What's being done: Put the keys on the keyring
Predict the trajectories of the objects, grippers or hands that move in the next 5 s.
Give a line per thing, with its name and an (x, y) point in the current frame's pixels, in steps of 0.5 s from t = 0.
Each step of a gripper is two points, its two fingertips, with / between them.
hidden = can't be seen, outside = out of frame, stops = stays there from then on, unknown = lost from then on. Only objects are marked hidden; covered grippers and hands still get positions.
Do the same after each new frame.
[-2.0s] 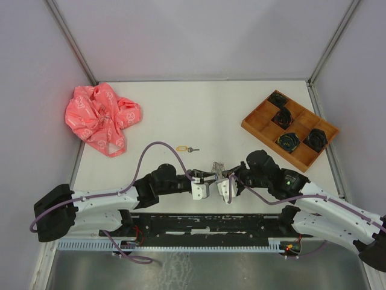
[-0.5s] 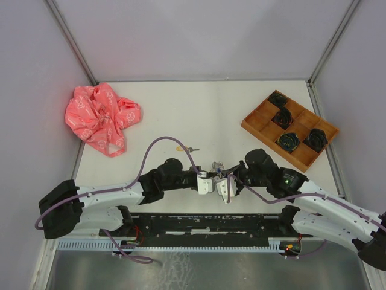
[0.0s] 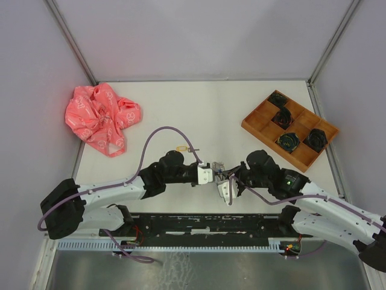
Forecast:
large keyring with blue handle and keys: (220, 175) (218, 179) (209, 176) (207, 175) (205, 176) (204, 176) (204, 175) (206, 174) stops
key with blue tag: (218, 173) (217, 176) (213, 178) (211, 179) (210, 180) (209, 181) stops
robot's left gripper: (217, 173)/(217, 173) (216, 174)/(216, 174) (214, 174)/(214, 174) (214, 174)/(214, 174) (213, 177)/(213, 177) (212, 177)/(212, 177) (210, 177)/(210, 177) (208, 173)/(208, 173) (207, 177)/(207, 177) (201, 170)/(203, 176) (206, 170)/(207, 176)
robot's right gripper: (222, 174)/(222, 174) (222, 175)/(222, 175) (219, 174)/(219, 174) (217, 175)/(218, 173) (219, 179)/(220, 174) (215, 181)/(216, 178) (214, 177)/(214, 177) (213, 173)/(213, 173) (211, 170)/(211, 170) (212, 173)/(212, 173) (212, 175)/(212, 175)

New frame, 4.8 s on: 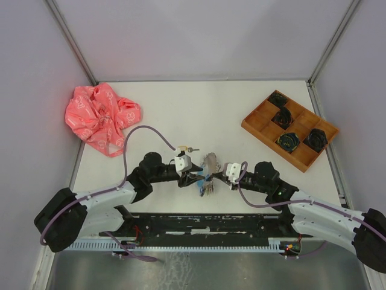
large keyring with blue handle and keys: (209, 172) (208, 173) (209, 174) (209, 175) (207, 176) (206, 178) (207, 177) (206, 175) (202, 173) (196, 169) (200, 169)
key with blue tag: (207, 178) (207, 179) (209, 180) (212, 182) (216, 185) (219, 188) (218, 190) (218, 190) (210, 188) (204, 180) (210, 177)
robot's left gripper: (203, 170)/(204, 176) (208, 172)/(208, 176) (210, 176)/(209, 177) (210, 176)/(210, 176) (211, 176)/(211, 176) (211, 177)/(211, 180) (208, 175)/(212, 183) (203, 177)/(208, 184) (188, 181)/(195, 185) (179, 174)/(186, 176) (186, 166)/(193, 173)
robot's right gripper: (212, 174)/(212, 174) (211, 175)/(211, 175) (212, 175)/(212, 175) (215, 176)/(215, 176) (217, 179)/(217, 176) (220, 180)/(224, 170) (218, 184)/(233, 174) (216, 189)/(227, 184) (211, 192)/(211, 192) (202, 181)/(202, 181) (210, 176)/(210, 176)

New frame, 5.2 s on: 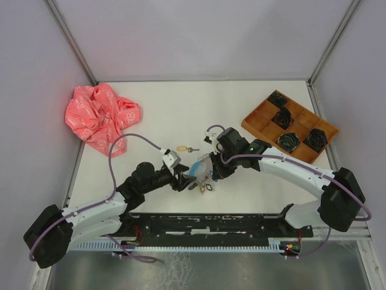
large keyring with blue handle and keys: (201, 169) (205, 170) (208, 171) (212, 171) (213, 171) (210, 172) stops
key with blue tag: (213, 176) (215, 176) (217, 176) (214, 175) (210, 172) (209, 168) (209, 166) (209, 167) stops
robot's left gripper: (189, 168)/(196, 177) (198, 175)/(203, 189) (205, 175)/(209, 187) (209, 179)/(210, 183) (209, 179)/(210, 182) (209, 176)/(210, 179) (209, 175)/(211, 178) (210, 174)/(212, 177) (209, 174)/(211, 177) (209, 174)/(211, 177) (205, 172)/(210, 179)
robot's right gripper: (214, 178)/(214, 178) (219, 178)/(219, 178) (218, 177)/(218, 177) (217, 177)/(218, 176) (209, 168)/(215, 163) (215, 171)/(219, 165) (215, 171)/(218, 167) (210, 169)/(211, 166) (211, 167)/(212, 166) (212, 165)/(212, 165) (213, 163)/(213, 163)

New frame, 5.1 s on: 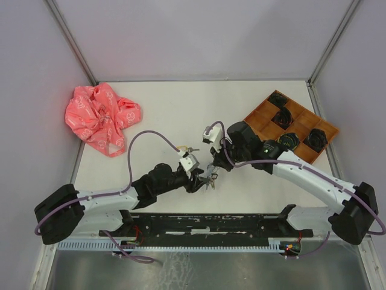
large keyring with blue handle and keys: (210, 173) (212, 177) (214, 180) (215, 182) (215, 182) (216, 182) (216, 181) (212, 183) (199, 191) (195, 194) (195, 194)
key with blue tag: (210, 169) (210, 171) (210, 173) (210, 175) (210, 176) (211, 177) (212, 178) (209, 179) (205, 186) (205, 191) (205, 190)
robot's left gripper: (204, 171)/(209, 179) (200, 164)/(204, 174) (210, 167)/(211, 173) (212, 172)/(212, 174) (212, 174)/(212, 174) (212, 172)/(212, 173) (213, 173)/(213, 173) (212, 174)/(212, 174) (209, 178)/(209, 178) (207, 180)/(208, 181) (201, 186)/(204, 190)
robot's right gripper: (214, 163)/(214, 163) (216, 166)/(216, 166) (215, 170)/(215, 170) (214, 171)/(214, 171) (215, 172)/(215, 172) (214, 171)/(214, 171) (215, 170)/(215, 170) (215, 172)/(215, 172) (215, 174)/(215, 170) (214, 179)/(215, 169) (214, 189)/(217, 182)

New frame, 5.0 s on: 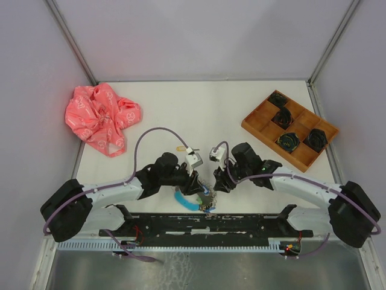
large keyring with blue handle and keys: (195, 194) (195, 194) (195, 194) (195, 193) (201, 188) (207, 184) (209, 184) (210, 183) (209, 183) (205, 182) (200, 182)
key with blue tag: (205, 190) (204, 190) (204, 190) (204, 188) (208, 185) (212, 183) (212, 182) (213, 182) (215, 183) (211, 186) (209, 188)
robot's left gripper: (202, 186)/(204, 189) (198, 188)/(201, 191) (198, 188)/(200, 191) (198, 188)/(200, 191) (199, 177)/(202, 181) (207, 175)/(208, 181) (211, 175)/(212, 180) (214, 176)/(214, 176) (214, 177)/(214, 177) (213, 181)/(213, 181) (209, 181)/(209, 181)
robot's right gripper: (214, 188)/(217, 181) (210, 189)/(212, 185) (211, 193)/(212, 190) (212, 191)/(212, 191) (212, 180)/(212, 180) (217, 177)/(217, 177) (216, 175)/(216, 175) (215, 175)/(215, 175) (215, 174)/(215, 174) (211, 176)/(211, 176) (210, 177)/(210, 177)

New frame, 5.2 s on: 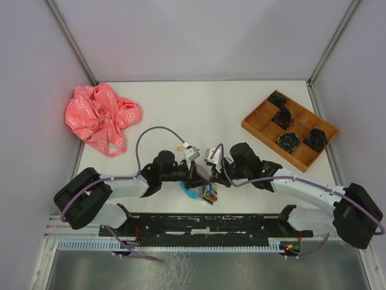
large keyring with blue handle and keys: (198, 182) (197, 183) (196, 183) (195, 184) (195, 184) (195, 184) (195, 182) (196, 180) (197, 177) (199, 172) (202, 168)
key with blue tag: (209, 188) (206, 191) (204, 193) (202, 195) (201, 195) (200, 195) (200, 193) (202, 190) (203, 187) (205, 180) (206, 172)
robot's left gripper: (208, 182)/(208, 182) (207, 186)/(207, 186) (206, 188)/(206, 188) (205, 188)/(205, 188) (204, 189)/(204, 189) (204, 190)/(204, 190) (204, 189)/(204, 189) (203, 183)/(203, 183) (204, 182)/(204, 182) (197, 176)/(200, 179) (180, 166)/(191, 173)
robot's right gripper: (210, 179)/(210, 179) (212, 184)/(212, 183) (210, 189)/(211, 183) (210, 191)/(210, 183) (208, 190)/(207, 186) (208, 190)/(208, 189) (207, 189)/(207, 189) (207, 183)/(207, 183) (207, 180)/(207, 180) (208, 171)/(208, 171) (211, 165)/(211, 165)

